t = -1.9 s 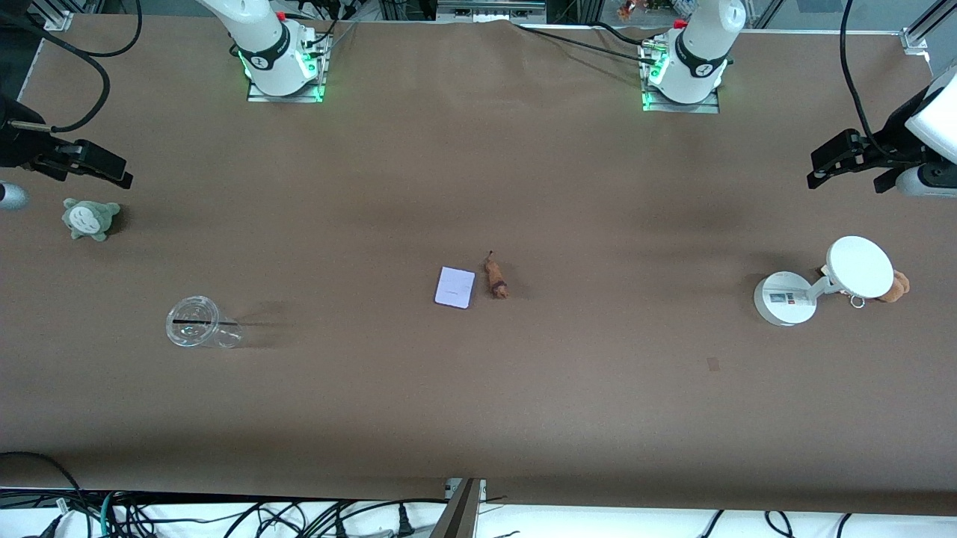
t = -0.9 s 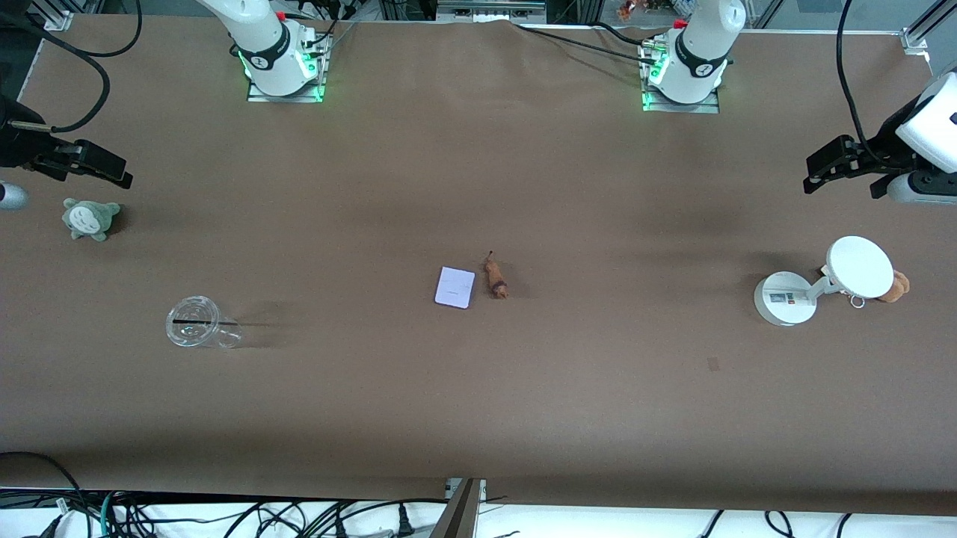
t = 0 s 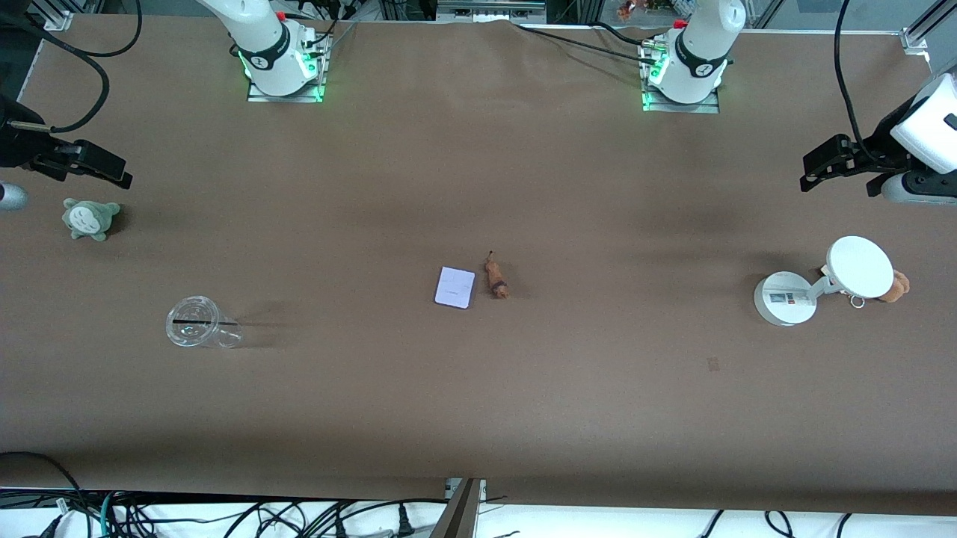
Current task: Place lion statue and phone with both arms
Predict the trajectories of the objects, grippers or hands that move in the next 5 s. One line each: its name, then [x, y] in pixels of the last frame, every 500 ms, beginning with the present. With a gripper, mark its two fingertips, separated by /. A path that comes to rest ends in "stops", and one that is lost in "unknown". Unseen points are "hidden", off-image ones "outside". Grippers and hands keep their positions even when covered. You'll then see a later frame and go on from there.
robot's left gripper: [804, 186]/[865, 190] [804, 185]/[865, 190] [802, 185]/[864, 190] [799, 184]/[860, 189] [797, 186]/[858, 190] [793, 186]/[852, 188] [793, 187]/[852, 187] [789, 188]/[848, 188] [774, 207]/[831, 208] [755, 226]/[807, 226] [753, 226]/[806, 226]
robot's right gripper: [68, 176]/[127, 183] [68, 176]/[126, 183] [68, 176]/[126, 183] [67, 176]/[125, 183] [67, 176]/[125, 183] [66, 176]/[124, 183] [67, 176]/[125, 184] [73, 182]/[130, 190] [103, 199]/[156, 206] stops

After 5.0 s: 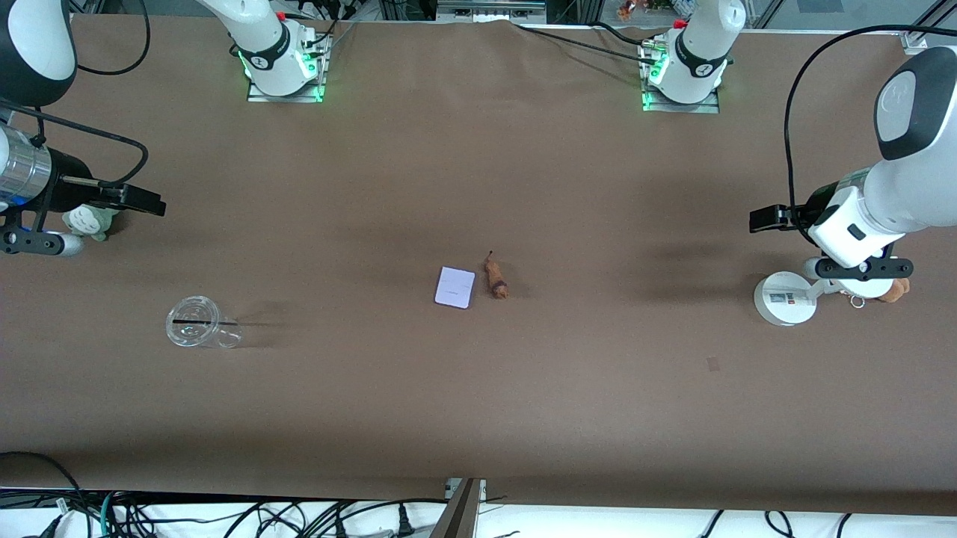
brown lion statue: [495, 276] [495, 276] [495, 276] [495, 276] [495, 276] hidden hidden hidden hidden [639, 293] [674, 280]
robot's left gripper: [753, 226]/[805, 226] [732, 243]/[785, 239] [710, 245]/[761, 240] [612, 294]/[654, 286] [519, 298]/[557, 284] [479, 287]/[514, 271] [487, 291]/[513, 281] [495, 290]/[509, 285] [533, 306]/[548, 301] [582, 311]/[599, 309] [658, 294]/[674, 295]
robot's right gripper: [108, 203]/[161, 210] [114, 204]/[166, 210] [123, 206]/[176, 211] [126, 216]/[178, 221] [128, 223]/[181, 227] [127, 231]/[180, 236] [136, 246]/[189, 249] [165, 266]/[219, 268] [259, 289]/[308, 297] [344, 307]/[385, 320] [410, 306]/[446, 320]

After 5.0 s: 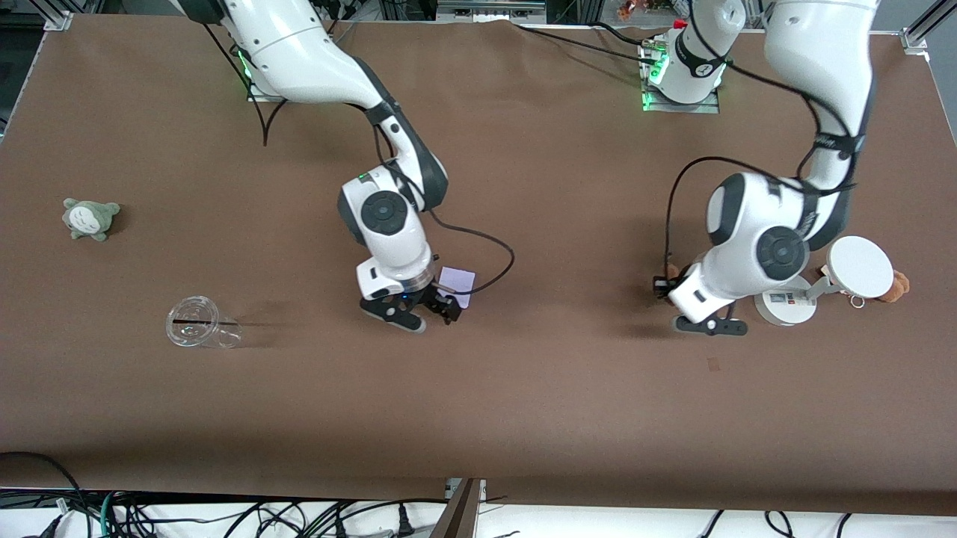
brown lion statue: [676, 279] [709, 289] [709, 305] [709, 333] [709, 352] stops
lavender folding phone: [455, 287] [455, 287] [455, 287] hidden hidden hidden hidden hidden [344, 332] [308, 342] [286, 342]
robot's left gripper: [661, 293]/[677, 295] [696, 293]/[711, 296] [696, 308]/[711, 311] [694, 336]/[710, 339] [697, 363]/[713, 366] [696, 364]/[713, 367] [690, 362]/[729, 368] [697, 321]/[737, 327] [706, 270]/[747, 276] [716, 211]/[762, 218] [780, 173]/[838, 180]
robot's right gripper: [412, 305]/[448, 320] [434, 298]/[470, 309] [438, 293]/[475, 303] [433, 289]/[470, 299] [436, 285]/[474, 294] [434, 285]/[471, 294] [436, 287]/[469, 295] [405, 307]/[438, 314] [336, 328]/[372, 334] [279, 344]/[317, 344] [243, 347]/[281, 344]

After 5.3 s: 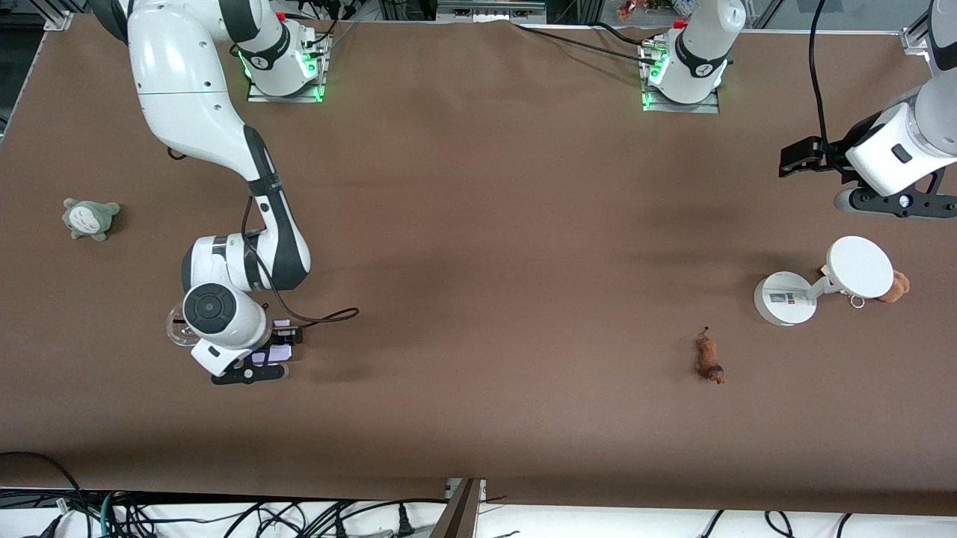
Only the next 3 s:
robot's left gripper: [783, 171]/[840, 176] [781, 181]/[842, 180] [825, 204]/[890, 197] stops
robot's right gripper: [252, 344]/[289, 341] [261, 341]/[297, 337] [256, 340]/[298, 337] [225, 352]/[273, 348] [148, 326]/[204, 321] [104, 252]/[165, 247] [86, 199]/[145, 193]

